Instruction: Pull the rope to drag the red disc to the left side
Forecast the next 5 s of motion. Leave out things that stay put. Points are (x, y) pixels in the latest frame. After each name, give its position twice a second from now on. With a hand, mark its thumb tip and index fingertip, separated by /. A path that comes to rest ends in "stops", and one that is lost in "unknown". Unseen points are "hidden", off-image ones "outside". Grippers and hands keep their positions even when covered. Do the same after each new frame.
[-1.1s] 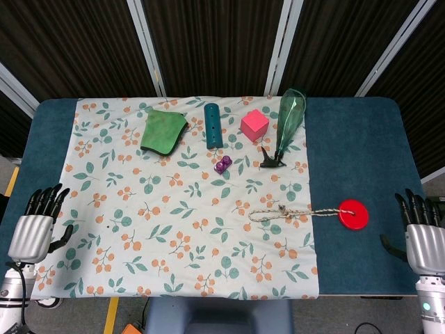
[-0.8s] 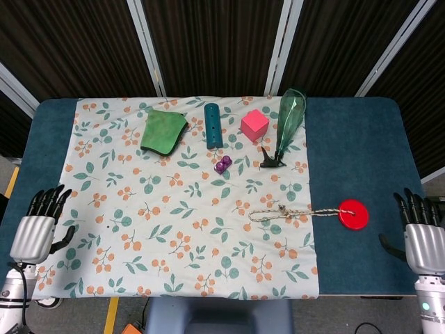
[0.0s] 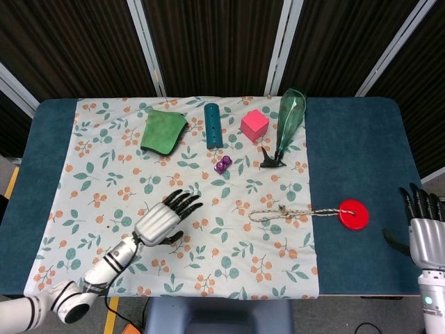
red disc: (353, 214) (353, 214) (353, 214) (353, 214) (351, 215) (339, 216) (316, 217) (231, 211) (126, 203) (83, 202) (83, 202)
knotted beige rope: (295, 213) (295, 213) (295, 213) (295, 213) (293, 215) (281, 222) (260, 215) (173, 196) (69, 190) (46, 192) (70, 188)
left hand: (182, 233)/(202, 204) (217, 241)/(241, 216) (232, 239)/(256, 215) (238, 236)/(260, 215) (239, 231)/(255, 215) (241, 223)/(252, 204) (216, 216)/(232, 190) (126, 188)/(128, 159) (45, 177)/(33, 149) outside (62, 180)/(58, 154)
right hand: (385, 230)/(400, 189) (394, 230)/(414, 189) (403, 229)/(424, 188) (409, 230)/(433, 189) (410, 229)/(435, 188) (406, 228)/(430, 187) (402, 227)/(425, 187) (394, 226)/(414, 186) (389, 227)/(407, 186) stops

